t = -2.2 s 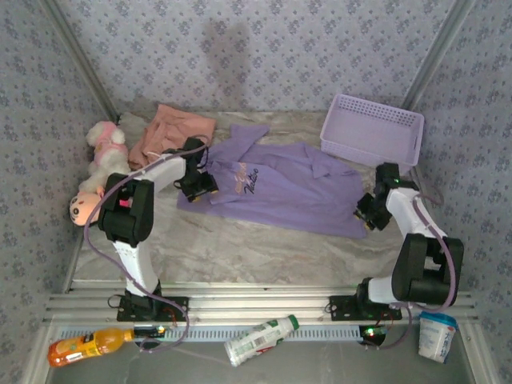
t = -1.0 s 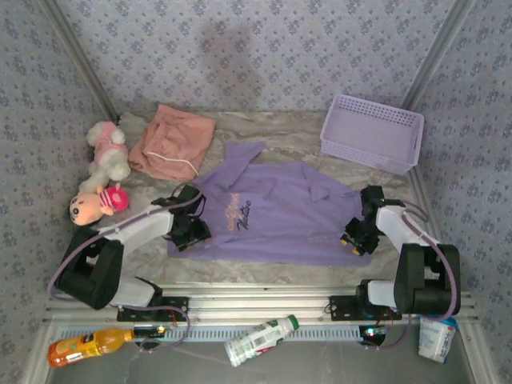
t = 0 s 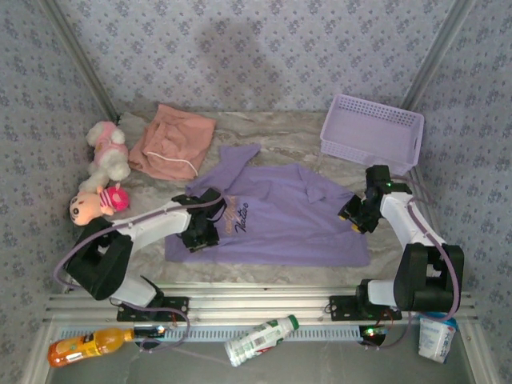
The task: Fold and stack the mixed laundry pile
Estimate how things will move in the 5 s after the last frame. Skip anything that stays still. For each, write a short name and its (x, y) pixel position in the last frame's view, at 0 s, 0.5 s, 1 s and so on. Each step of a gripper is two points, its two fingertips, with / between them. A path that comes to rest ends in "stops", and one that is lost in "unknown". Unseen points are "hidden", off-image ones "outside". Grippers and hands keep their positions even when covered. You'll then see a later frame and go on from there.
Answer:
robot's left gripper: (200, 248)/(210, 245) (211, 228)/(211, 228) (215, 195)/(232, 192) (193, 243)/(197, 242) (188, 253)/(201, 250) (194, 167)/(210, 162) (203, 169)/(219, 164) (214, 176)/(217, 176) (196, 177)/(197, 177) (181, 181)/(185, 180) (212, 139)/(223, 135)
robot's right gripper: (342, 218)/(352, 226) (343, 217)/(352, 226) (341, 220)/(350, 227) (329, 235)/(337, 241) (332, 231)/(341, 238) (316, 191)/(327, 197) (307, 188)/(315, 190) (322, 183)/(323, 183) (334, 181)/(335, 181) (338, 180)/(339, 180) (335, 177)/(335, 178)

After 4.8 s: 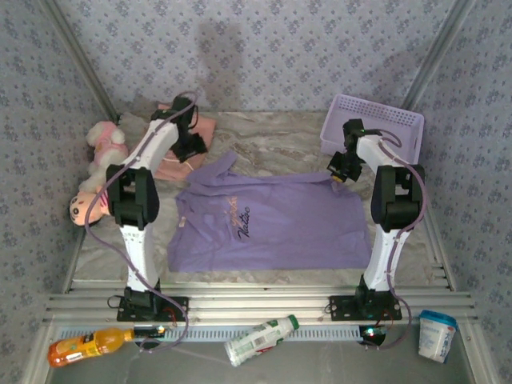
robot's left gripper: (190, 160)/(202, 155) (221, 158)/(231, 155) (226, 157)/(226, 157) (220, 153)/(233, 149) (230, 159)/(232, 159) (228, 157)/(228, 156) (219, 154)/(224, 153) (226, 159)/(232, 156) (227, 157)/(227, 157) (196, 132)/(197, 132) (204, 136)/(204, 136)
robot's right gripper: (336, 178)/(337, 178) (333, 176)/(333, 176) (334, 176)/(334, 176) (333, 177)/(334, 177) (334, 177)/(334, 177) (334, 177)/(334, 178) (334, 181)/(335, 181) (334, 180)/(335, 180) (335, 180)/(335, 180) (344, 175)/(344, 175) (346, 165)/(346, 166)

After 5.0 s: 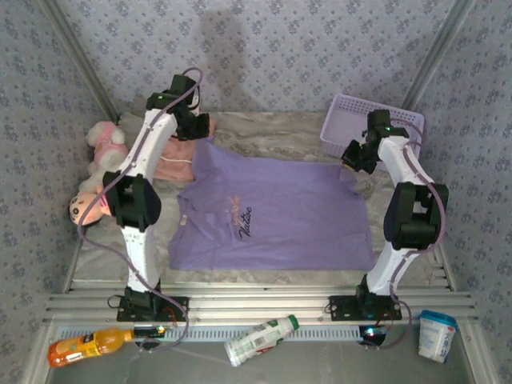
purple T-shirt: (268, 213) (269, 220) (271, 232) (271, 232) (272, 229) (273, 225) (270, 224) stops
robot's left gripper: (204, 136)/(204, 136) (200, 156)/(200, 156) (200, 201)/(201, 201) (187, 205)/(209, 197) (197, 219)/(208, 214) (189, 225)/(200, 221) (188, 214)/(208, 209) (216, 230)/(223, 229) (213, 244)/(218, 244) (211, 243)/(216, 243) (210, 218)/(228, 220)
robot's right gripper: (346, 165)/(346, 165) (345, 180)/(346, 180) (347, 213)/(348, 214) (357, 206)/(365, 214) (356, 209)/(362, 214) (363, 194)/(364, 194) (365, 183)/(370, 190) (353, 194)/(359, 199) (356, 190)/(356, 190) (364, 171)/(365, 172) (358, 188)/(364, 194)

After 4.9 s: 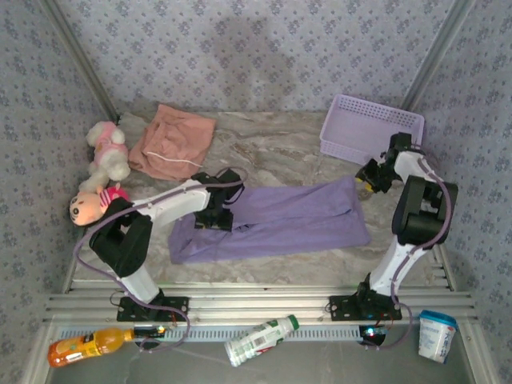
purple T-shirt: (268, 222) (268, 222) (268, 221) (268, 220) (268, 219) (268, 218) (268, 218) (268, 218) (268, 218) (270, 219) (280, 222)
robot's left gripper: (206, 228)/(223, 229) (213, 191)/(228, 189) (213, 194)/(225, 192) (212, 195)/(227, 191) (211, 192)/(228, 188) (206, 209)/(223, 206) (205, 209)/(222, 206) (206, 195)/(226, 191) (167, 206)/(186, 196) (184, 198)/(190, 193) (182, 198)/(187, 194)
robot's right gripper: (358, 179)/(365, 186) (343, 204)/(353, 214) (346, 202)/(347, 203) (359, 191)/(370, 195) (339, 214)/(354, 225) (348, 203)/(355, 211) (363, 197)/(370, 203) (342, 199)/(352, 205) (292, 209)/(302, 212) (256, 207)/(265, 208) (279, 213)/(288, 215)

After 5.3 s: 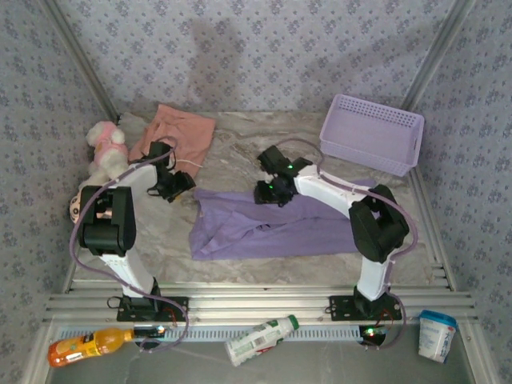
purple T-shirt: (288, 223) (288, 223) (288, 222) (288, 220) (288, 220) (287, 221) (287, 220) (289, 217) (290, 215) (290, 215) (299, 215)
robot's left gripper: (180, 196)/(191, 188) (195, 199)/(200, 195) (201, 208)/(205, 205) (200, 205)/(204, 203) (198, 206)/(203, 203) (197, 205)/(204, 201) (199, 198)/(206, 193) (204, 181)/(204, 181) (192, 183)/(205, 175) (217, 221)/(224, 218) (227, 213)/(235, 211)
robot's right gripper: (259, 201)/(270, 200) (233, 215)/(241, 213) (240, 216)/(241, 216) (263, 250)/(270, 246) (239, 216)/(241, 215) (254, 242)/(255, 241) (291, 234)/(294, 234) (295, 229)/(297, 230) (296, 228)/(299, 229) (313, 207)/(319, 209) (322, 210)/(327, 212)

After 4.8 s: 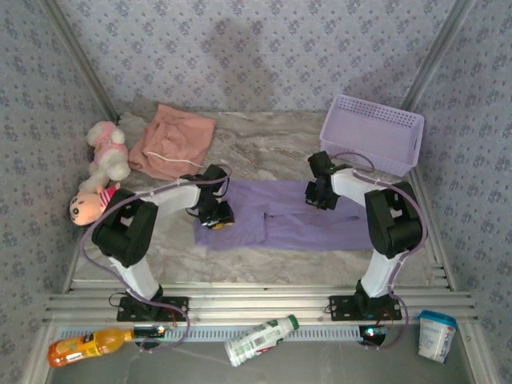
purple T-shirt: (290, 214) (307, 214) (306, 210) (303, 209) (287, 203) (284, 202) (280, 200) (275, 199) (270, 198) stops
robot's left gripper: (222, 226)/(230, 224) (236, 184)/(244, 183) (229, 173)/(244, 170) (246, 197)/(258, 190) (246, 165)/(258, 158) (238, 170)/(252, 165) (247, 186)/(259, 179) (236, 186)/(256, 179) (226, 239)/(247, 233) (221, 266)/(237, 260) (229, 268)/(238, 265)
robot's right gripper: (313, 203)/(318, 205) (321, 225)/(327, 228) (315, 201)/(323, 205) (318, 214)/(326, 217) (283, 214)/(293, 218) (296, 197)/(305, 202) (289, 219)/(298, 224) (287, 218)/(303, 226) (302, 258)/(318, 265) (300, 267)/(313, 273) (305, 271)/(312, 274)

